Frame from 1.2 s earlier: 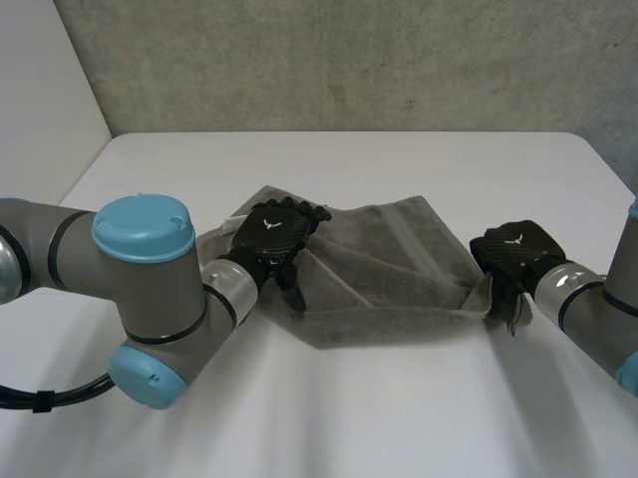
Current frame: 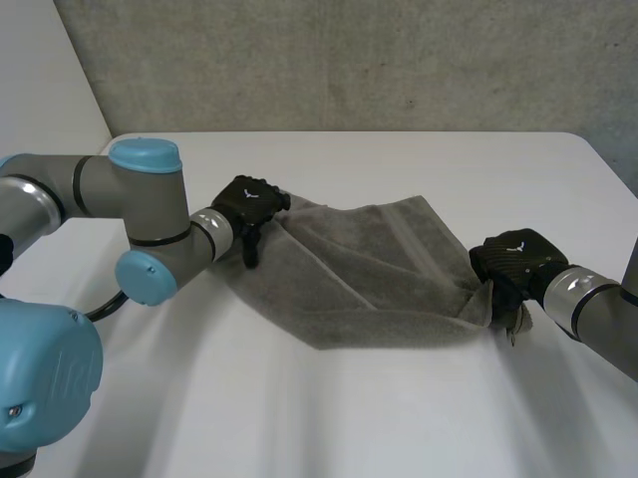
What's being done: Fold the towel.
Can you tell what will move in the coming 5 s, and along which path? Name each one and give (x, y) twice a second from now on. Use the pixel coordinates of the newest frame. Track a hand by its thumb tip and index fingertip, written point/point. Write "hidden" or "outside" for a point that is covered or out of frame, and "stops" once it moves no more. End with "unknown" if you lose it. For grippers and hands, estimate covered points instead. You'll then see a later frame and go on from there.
grey towel: (363, 273) (361, 275) (359, 261) (358, 248) (356, 234) (355, 256) (353, 278) (348, 288) (340, 290) (332, 292) (330, 293)
left robot hand: (251, 264)/(287, 205) (256, 264)/(283, 231) (209, 232)/(234, 198) (162, 201)/(184, 165) (115, 169)/(135, 132) (116, 203)/(139, 166) (118, 237)/(143, 199) (125, 253)/(151, 211) (135, 259)/(161, 210) (145, 265)/(170, 209) (143, 280)/(171, 221)
right robot hand: (499, 317)/(481, 278) (497, 318)/(480, 281) (515, 267)/(490, 231) (533, 216)/(501, 181) (550, 165)/(511, 130) (550, 196)/(511, 164) (550, 227)/(511, 198) (538, 247)/(497, 213) (517, 260)/(475, 214) (497, 273)/(452, 216) (507, 304)/(464, 245)

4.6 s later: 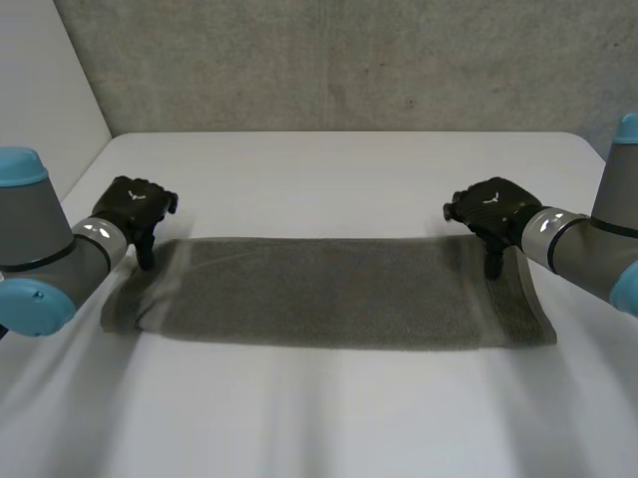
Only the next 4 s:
grey towel: (330, 293) (330, 293) (330, 293) (353, 294) (373, 296) (354, 304) (342, 309) (342, 309) (333, 312)
left robot hand: (147, 266)/(172, 209) (142, 284)/(171, 224) (138, 302)/(169, 238) (143, 308)/(173, 243) (153, 304)/(180, 239) (169, 276)/(193, 206) (216, 270)/(242, 194) (263, 298)/(292, 222) (258, 289)/(284, 213)
right robot hand: (492, 276)/(448, 216) (511, 311)/(468, 253) (529, 346)/(489, 289) (576, 332)/(541, 286) (582, 316)/(548, 278) (389, 336)/(345, 296) (338, 324)/(285, 261) (435, 337)/(392, 273) (421, 345)/(387, 288)

